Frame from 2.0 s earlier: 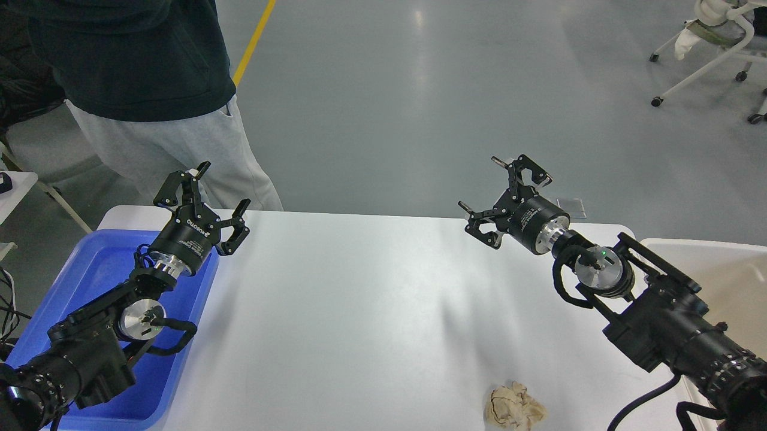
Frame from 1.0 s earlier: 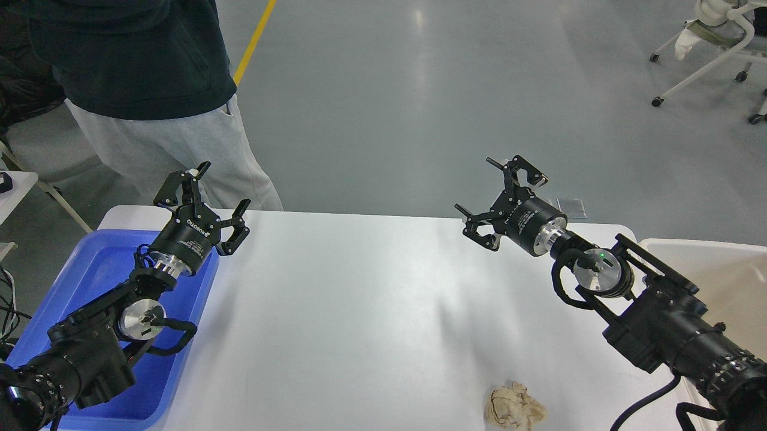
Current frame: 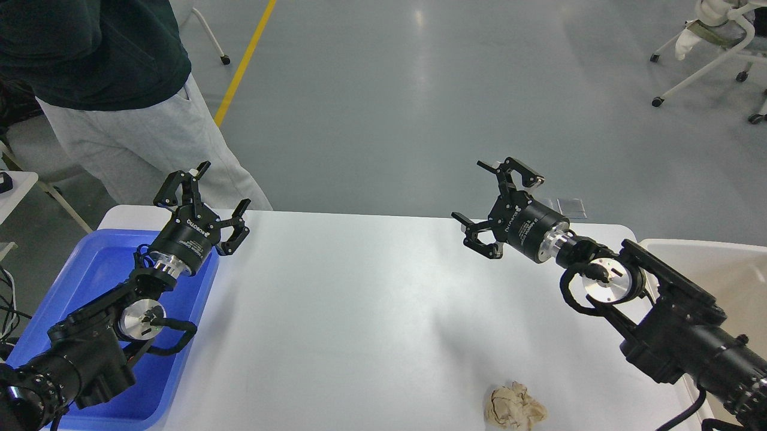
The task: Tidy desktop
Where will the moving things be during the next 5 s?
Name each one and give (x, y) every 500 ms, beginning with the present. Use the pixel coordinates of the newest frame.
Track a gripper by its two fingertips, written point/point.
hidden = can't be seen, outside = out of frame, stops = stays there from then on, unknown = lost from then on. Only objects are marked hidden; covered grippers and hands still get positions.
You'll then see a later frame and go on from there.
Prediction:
robot's right gripper: (480, 152)/(454, 198) (484, 181)/(472, 229) (513, 251)/(532, 291) (539, 289)/(577, 313) (527, 279)/(570, 300) (511, 326)/(559, 333) (480, 375)/(528, 373) (466, 394)/(513, 391) (466, 390)/(513, 387) (467, 391)/(512, 389) (470, 388)/(500, 385)

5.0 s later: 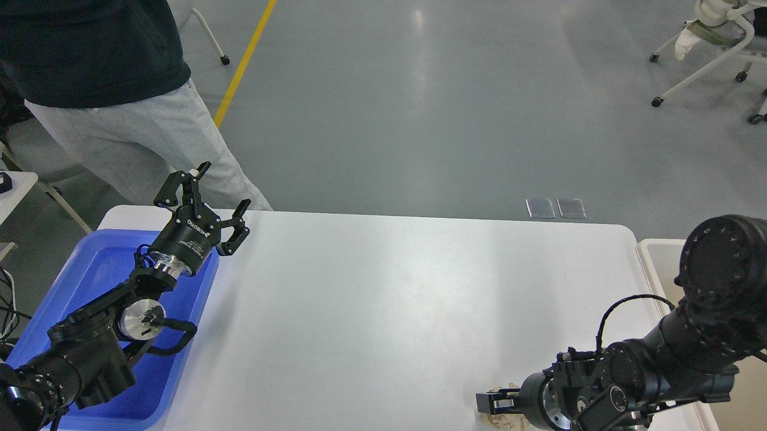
crumpled brown paper ball: (514, 408) (530, 407) (558, 359) (603, 291) (686, 231) (763, 235) (745, 293) (728, 338) (726, 345) hidden hidden
robot's right gripper: (471, 388)/(499, 385) (496, 389)/(496, 389) (517, 349)/(517, 349) (566, 244)/(566, 244) (704, 170)/(704, 170) outside (765, 279)/(765, 279) (747, 323)/(747, 323) (754, 310)/(745, 354) (756, 303)/(745, 349) (717, 231)/(688, 271)

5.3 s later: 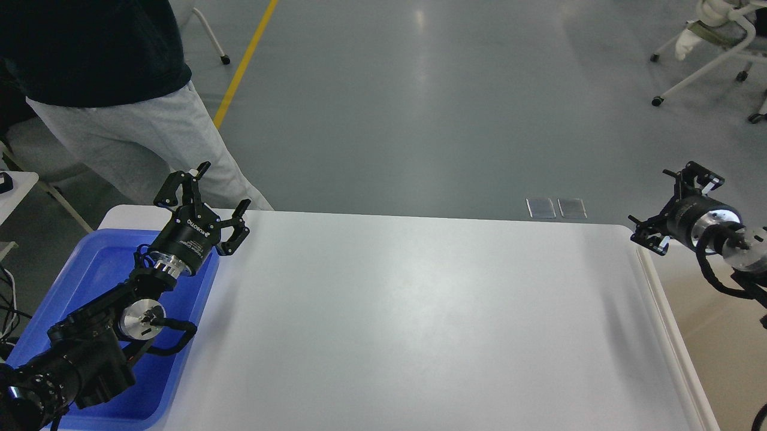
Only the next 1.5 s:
robot's right gripper: (666, 163)/(632, 205) (586, 115)/(552, 162) (532, 114)/(497, 160) (514, 132)/(478, 174)

